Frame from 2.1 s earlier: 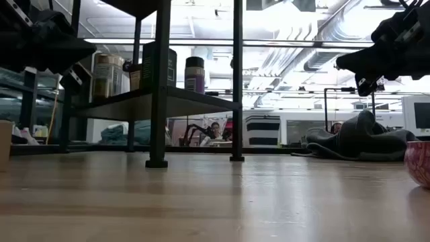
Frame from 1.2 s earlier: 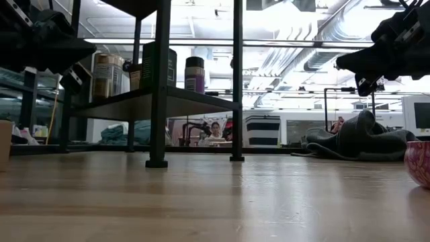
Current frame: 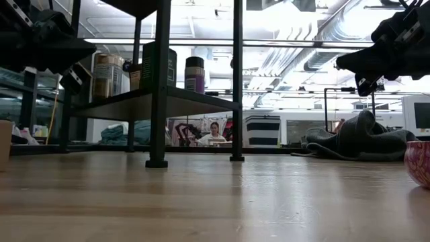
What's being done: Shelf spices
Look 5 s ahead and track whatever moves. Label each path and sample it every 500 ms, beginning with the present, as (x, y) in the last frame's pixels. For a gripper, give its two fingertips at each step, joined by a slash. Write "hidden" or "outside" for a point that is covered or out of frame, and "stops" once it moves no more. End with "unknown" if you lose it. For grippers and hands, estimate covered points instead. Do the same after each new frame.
dark green spice tin: (159, 67) (159, 67) (159, 67) (159, 67) (159, 67) (159, 67) (159, 67) (159, 67) (159, 67) (159, 67) (169, 70)
robot's left gripper: (95, 50)/(94, 50) (95, 50)/(94, 50) (96, 50)/(96, 50) (105, 38)/(105, 38) (105, 38)/(105, 38) outside (90, 19)/(90, 19) outside outside stops
robot's right gripper: (336, 63)/(336, 63) (336, 63)/(336, 63) (336, 63)/(336, 63) (336, 63)/(336, 63) (336, 63)/(336, 63) (336, 63)/(336, 63) (336, 63)/(336, 63) (336, 62)/(336, 62) (331, 11)/(331, 11) outside (230, 16)/(230, 16)

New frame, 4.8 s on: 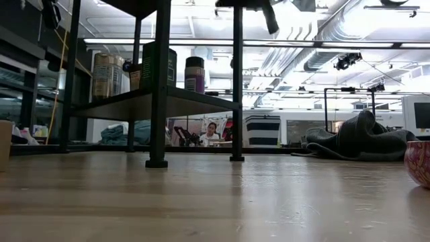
black metal shelf rack: (153, 77) (161, 77) (169, 77) (175, 77) (175, 77) (178, 77) (181, 77) (181, 77) (184, 77) (188, 77) (188, 77)
tan-lidded spice jar: (107, 78) (121, 79) (137, 81) (149, 83) (149, 83) (156, 85) (161, 85) (161, 85) (167, 86) (171, 87) (172, 87)
brown spice pouch: (136, 81) (145, 83) (156, 86) (163, 89) (163, 89) (167, 90) (169, 90) (169, 90) (171, 90) stops
green spice bottle: hidden hidden (190, 82) (203, 85) (203, 85) (209, 87) (212, 89) (212, 89) (216, 90) (219, 91) (220, 91)
purple-labeled spice bottle: (195, 77) hidden hidden (220, 89) (220, 89) (224, 91) (227, 92) stops
dark green spice tin: (159, 67) (185, 73) (210, 80) (226, 85) (226, 85) (234, 88) (240, 89) (240, 89) (243, 91) (247, 93) (247, 93)
robot's left gripper: outside outside outside outside outside outside (93, 0)/(93, 0) (93, 2)/(93, 2) (93, 4)/(93, 4) (92, 1)/(92, 1) (67, 22)/(67, 22)
robot's right gripper: (217, 6)/(217, 6) (237, 18)/(237, 18) (260, 36)/(260, 36) (265, 40)/(265, 40) (254, 40)/(254, 40) (260, 44)/(260, 44) (269, 46)/(269, 46) (256, 45)/(256, 45) (256, 59)/(256, 59) (268, 61)/(268, 61) (341, 38)/(341, 38)

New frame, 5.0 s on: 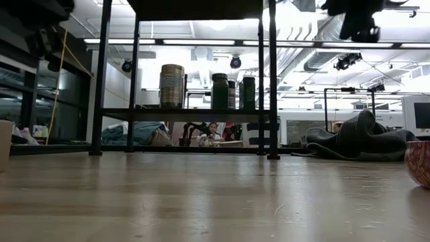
tan-lidded spice jar: (172, 87) (172, 87) (172, 87) (172, 87) (172, 87) (173, 88) (173, 88) (156, 77) (89, 47) (80, 74) (71, 102)
robot's left gripper: (67, 22)/(67, 22) (117, 23)/(117, 23) (134, 34)/(138, 27) (156, 57)/(168, 46) (159, 69)/(174, 66) (167, 80)/(184, 77) (177, 86)/(194, 83) (174, 68)/(183, 62) (100, 67)/(93, 47) (87, 113)/(84, 106) (106, 59)/(104, 41)
robot's right gripper: (341, 38)/(341, 38) (348, 17)/(348, 17) (311, 36)/(313, 41) (303, 34)/(310, 50) (300, 36)/(307, 51) (297, 36)/(306, 50) (295, 36)/(304, 49) (294, 37)/(304, 49) (292, 36)/(303, 49) (286, 30)/(298, 46) (265, 22)/(278, 38)

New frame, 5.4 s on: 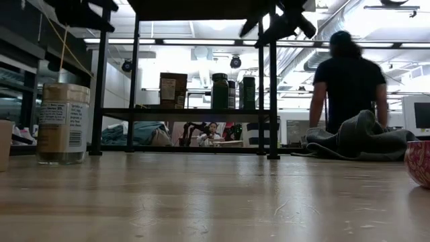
black metal shelf rack: (188, 77) (188, 77) (195, 77) (201, 76) (206, 75) (209, 75) stops
brown spice pouch: (173, 91) (173, 91) (179, 91) (183, 88) (186, 85) (190, 85) stops
green spice bottle: (220, 91) (220, 91) (226, 93) (234, 91) (241, 90) (245, 90) stops
purple-labeled spice bottle: (229, 95) (229, 95) (232, 95) (234, 95) (236, 94) (238, 94) stops
dark green spice tin: (247, 93) (247, 93) (255, 95) (265, 95) (273, 95) (277, 95) (281, 95) stops
robot's left gripper: (115, 29)/(118, 9) (118, 23)/(123, 5) (118, 23)/(124, 5) (119, 26)/(128, 8) (119, 27)/(128, 9) (119, 27)/(128, 8) (119, 29)/(127, 6) (119, 29)/(127, 6) (118, 29)/(128, 7) (117, 30)/(126, 12) (115, 34)/(123, 18)
robot's right gripper: (242, 38)/(255, 46) (253, 44)/(253, 44) (269, 56)/(269, 56) (277, 61)/(277, 61) (258, 59)/(259, 59) (246, 64)/(261, 70) (254, 88)/(270, 89) (243, 80)/(259, 85) (294, 55)/(302, 56) (286, 62)/(286, 62) (275, 71)/(275, 71)

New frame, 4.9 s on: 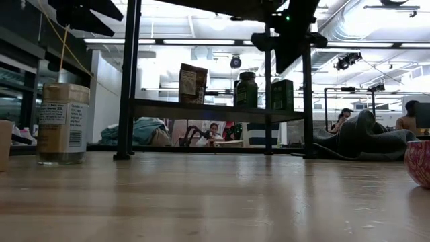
black metal shelf rack: (212, 75) (211, 73) (212, 75) (212, 75) (212, 75) (212, 75) (209, 75) (202, 75) (196, 75) stops
brown spice pouch: (193, 85) (191, 84) (193, 85) (191, 85) (191, 85) (191, 85) (189, 84) (183, 83) (179, 84) stops
green spice bottle: (247, 90) (246, 88) (247, 90) (247, 90) (247, 90) (247, 90) (245, 89) (241, 85) (235, 87) stops
dark green spice tin: (282, 95) (281, 93) (282, 95) (282, 95) (282, 95) (282, 95) (281, 93) (279, 89) (271, 92) stops
robot's left gripper: (115, 34)/(123, 19) (115, 33)/(124, 17) (115, 34)/(124, 17) (116, 36)/(126, 17) (116, 36)/(127, 17) (116, 36)/(126, 17) (113, 42)/(119, 14) (113, 41)/(119, 13) (113, 41)/(121, 12) (116, 38)/(124, 6) (116, 38)/(124, 6)
robot's right gripper: (277, 73)/(277, 73) (278, 75)/(278, 75) (328, 72)/(328, 72) (349, 51)/(349, 51) (337, 29)/(337, 29) (309, 34)/(309, 34) (293, 26)/(293, 26) (306, 54)/(306, 54) (292, 80)/(292, 80) (280, 96)/(280, 96) (274, 93)/(274, 93)

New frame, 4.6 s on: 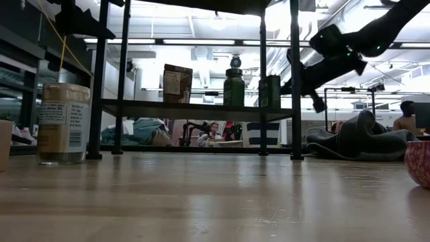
black metal shelf rack: (195, 75) (194, 75) (194, 75) (192, 75) (191, 75) (191, 75) (193, 75) (194, 75) (194, 75) (190, 76) (184, 77)
green spice bottle: (234, 87) (233, 87) (233, 87) (231, 87) (230, 86) (230, 86) (232, 86) (233, 87) (233, 87) (226, 87) (218, 88)
dark green spice tin: (269, 92) (268, 92) (267, 91) (265, 90) (262, 89) (259, 89) (258, 89) (259, 89) (259, 89) (250, 89) (239, 89)
robot's left gripper: (116, 38)/(124, 6) (116, 38)/(124, 6) (116, 38)/(125, 6) (116, 38)/(125, 6) (116, 38)/(125, 7) (116, 38)/(125, 7) (132, 28)/outside (120, 28)/outside (120, 8)/(120, 8) (110, 19)/(110, 19) (102, 29)/(102, 29)
robot's right gripper: (274, 94)/(274, 94) (275, 91)/(275, 91) (274, 87)/(274, 87) (270, 83)/(270, 83) (268, 87)/(268, 87) (256, 88)/(256, 88) (278, 55)/(278, 55) (317, 55)/(317, 55) (320, 48)/(320, 48) (316, 45)/(316, 45) (275, 35)/(275, 35)

